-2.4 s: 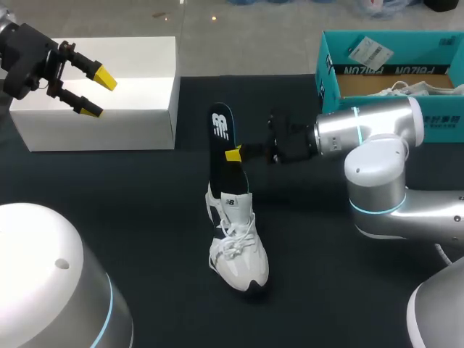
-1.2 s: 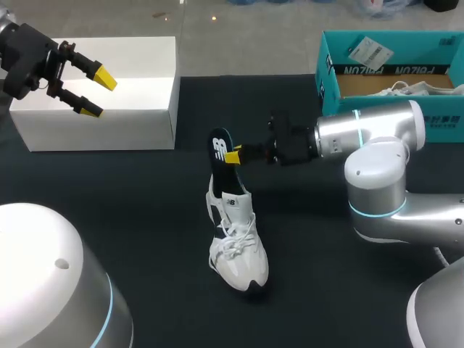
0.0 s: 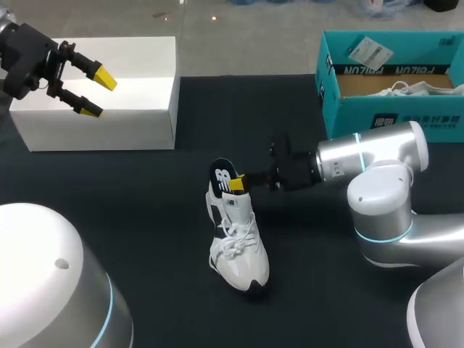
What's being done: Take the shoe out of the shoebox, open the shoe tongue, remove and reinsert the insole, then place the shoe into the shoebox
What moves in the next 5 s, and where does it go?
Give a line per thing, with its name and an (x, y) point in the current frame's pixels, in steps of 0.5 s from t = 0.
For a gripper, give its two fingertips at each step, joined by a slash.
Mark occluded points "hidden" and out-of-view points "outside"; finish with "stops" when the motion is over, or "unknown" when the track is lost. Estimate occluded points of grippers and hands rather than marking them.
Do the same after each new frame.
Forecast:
black insole: (233, 216) (233, 216) (234, 226) stops
robot's right gripper: (229, 186)/(230, 186) (224, 171)/(226, 169) (228, 184)/(228, 184) (227, 195)/(228, 195) (223, 191)/(225, 189) (221, 188)/(225, 182) (226, 182)/(230, 176) (223, 182)/(224, 182) (222, 184)/(222, 183) (219, 185)/(225, 175) (230, 169)/(236, 161)

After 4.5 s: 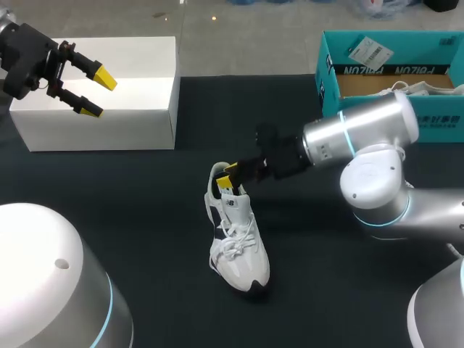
robot's right gripper: (219, 185)/(225, 175) (230, 169)/(236, 161) (243, 163)/(243, 163) (242, 160)/(242, 160) (237, 173)/(237, 173) (223, 182)/(223, 182) (226, 190)/(226, 190) (226, 199)/(226, 199) (223, 188)/(223, 188) (230, 191)/(230, 191) (225, 196)/(225, 196)

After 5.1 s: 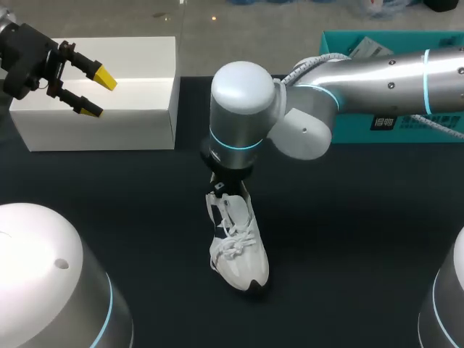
robot's right gripper: (227, 196)/(227, 196) (234, 194)/(234, 194) (234, 203)/(234, 203) (235, 203)/(235, 203) (235, 201)/(235, 201) (240, 199)/(240, 199) (240, 204)/(240, 204) (240, 198)/(240, 198) (241, 205)/(241, 205) (241, 203)/(241, 203) (236, 207)/(245, 207)

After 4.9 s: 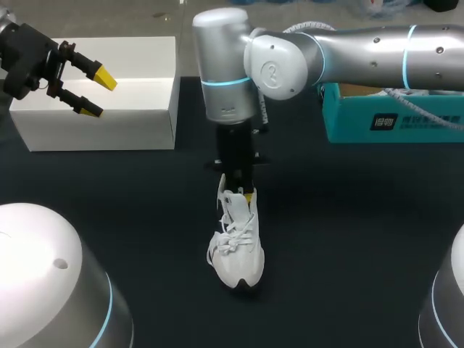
robot's right gripper: (240, 206)/(244, 206) (222, 206)/(253, 205) (220, 207)/(259, 205) (221, 216)/(261, 215) (232, 212)/(254, 212) (239, 215)/(240, 215) (241, 211)/(241, 211) (238, 208)/(238, 208) (235, 208)/(236, 208) (238, 199)/(238, 199) (238, 192)/(238, 192)

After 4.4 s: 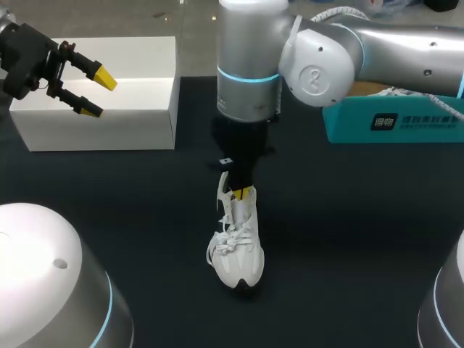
white sneaker: (237, 227) (237, 227) (237, 227) (237, 227) (237, 226) (237, 225) (238, 219) (241, 200) (246, 169) (249, 156) (284, 131)
black insole: (236, 229) (236, 229) (236, 229) (236, 229) (237, 228) (237, 227) (238, 222) (241, 203) (247, 172) (250, 160) (284, 134)
robot's right gripper: (238, 199)/(238, 199) (239, 198)/(239, 198) (232, 167)/(235, 161) (225, 180)/(230, 148) (230, 176)/(232, 144) (237, 178)/(237, 153) (238, 173)/(238, 168) (239, 142)/(239, 137) (245, 98)/(246, 93) (249, 98)/(249, 92) (276, 75)/(277, 70)

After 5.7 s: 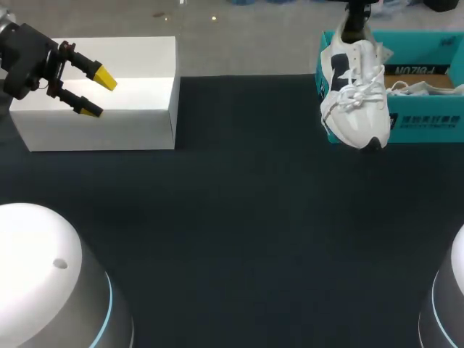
white sneaker: (356, 86) (357, 88) (388, 58) (405, 42) (411, 41) (434, 31) (431, 21) (412, 10) (400, 2) (402, 7) (402, 26)
black insole: (356, 89) (357, 91) (388, 62) (405, 46) (411, 44) hidden hidden hidden hidden hidden hidden
robot's right gripper: (348, 35)/(349, 30) (351, 36)/(351, 31) (386, 12)/(387, 7) (407, 0)/outside outside outside outside outside outside (457, 8)/(463, 7) (458, 29)/outside

